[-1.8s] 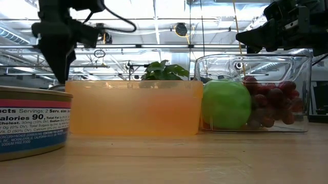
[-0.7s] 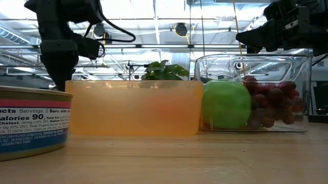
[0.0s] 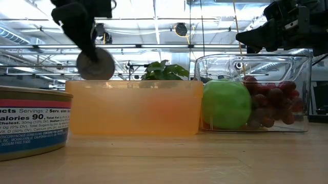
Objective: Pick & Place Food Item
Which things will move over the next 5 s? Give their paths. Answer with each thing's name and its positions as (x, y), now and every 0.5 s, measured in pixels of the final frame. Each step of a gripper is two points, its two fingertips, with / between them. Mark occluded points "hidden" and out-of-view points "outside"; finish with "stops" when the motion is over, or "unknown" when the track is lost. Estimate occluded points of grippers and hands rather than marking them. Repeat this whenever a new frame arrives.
silver tin can: (96, 65) (131, 70) (132, 97) hidden hidden hidden hidden hidden hidden hidden hidden
orange plastic container: (134, 108) (134, 108) (134, 108) (137, 108) (141, 107) stops
clear container with apple and grapes: (253, 93) (253, 93) (253, 93) (257, 93) (262, 93) stops
robot's left gripper: (100, 63)/(98, 61) (134, 66)/(130, 69) (135, 98)/(128, 105) (138, 97)/(128, 109) (141, 93)/(130, 106) (135, 80)/(132, 88) (29, 51)/(13, 25) outside outside outside (22, 105)/(9, 107)

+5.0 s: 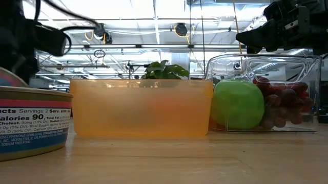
gold can with pink and blue label: (6, 97) (18, 98) (31, 100) (44, 102) (57, 105) (67, 106) (77, 106) hidden hidden hidden hidden
robot's left gripper: (21, 105)/(6, 106) (45, 104)/(37, 108) (60, 104)/(54, 108) (64, 108)/(66, 112) (64, 111)/(67, 117) (70, 96)/(75, 103) (73, 78)/(77, 74) (82, 83)/(83, 80) (82, 102)/(83, 107) (90, 101)/(91, 106) (92, 101)/(93, 105)

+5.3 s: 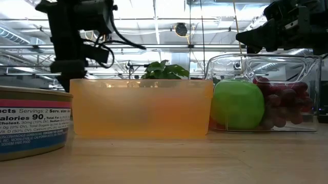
gold can with pink and blue label: hidden (94, 63) (123, 76) (153, 88) (170, 97) (170, 100) (169, 103) stops
robot's left gripper: (82, 100)/(82, 103) (94, 64)/(94, 61) (143, 51)/(138, 54) (172, 73)/(165, 87) (176, 73)/(172, 86) (174, 77)/(169, 90) (172, 72)/(169, 91) (174, 63)/(172, 75) (171, 79)/(170, 67) (170, 91)/(166, 75) (171, 79)/(159, 48)

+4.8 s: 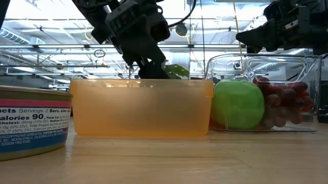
robot's left gripper: (172, 82)/(162, 56) (166, 71)/(147, 30) (155, 47)/outside (100, 45)/(95, 4) outside outside outside (49, 73)/(39, 55) (48, 103)/(28, 93) (53, 106)/(34, 94) (60, 111)/(40, 108)

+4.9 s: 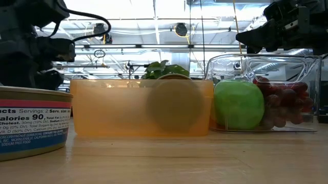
robot's left gripper: (57, 110)/(38, 106) (57, 116)/(48, 115) (56, 119)/(50, 110) (64, 115)/(59, 99) (69, 121)/(76, 118) (51, 121)/(62, 125) (79, 110)/(86, 113) (96, 101)/(86, 112) (100, 111)/(87, 123) (86, 124)/(67, 124) (89, 121)/(77, 125)

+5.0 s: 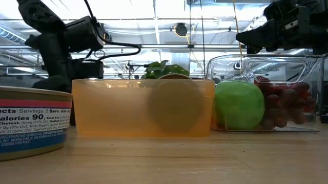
grey metal can: hidden hidden hidden hidden hidden hidden hidden hidden (116, 65) (122, 73) (130, 82)
robot's left gripper: (89, 121)/(77, 125) (98, 96)/(102, 92) (109, 93)/(124, 87) (102, 100)/(121, 93) (95, 103)/(116, 97) (94, 105)/(114, 100) (96, 104)/(108, 102) (103, 99)/(108, 99) (110, 69)/(114, 69) (134, 68)/(135, 71) (141, 84)/(139, 91)

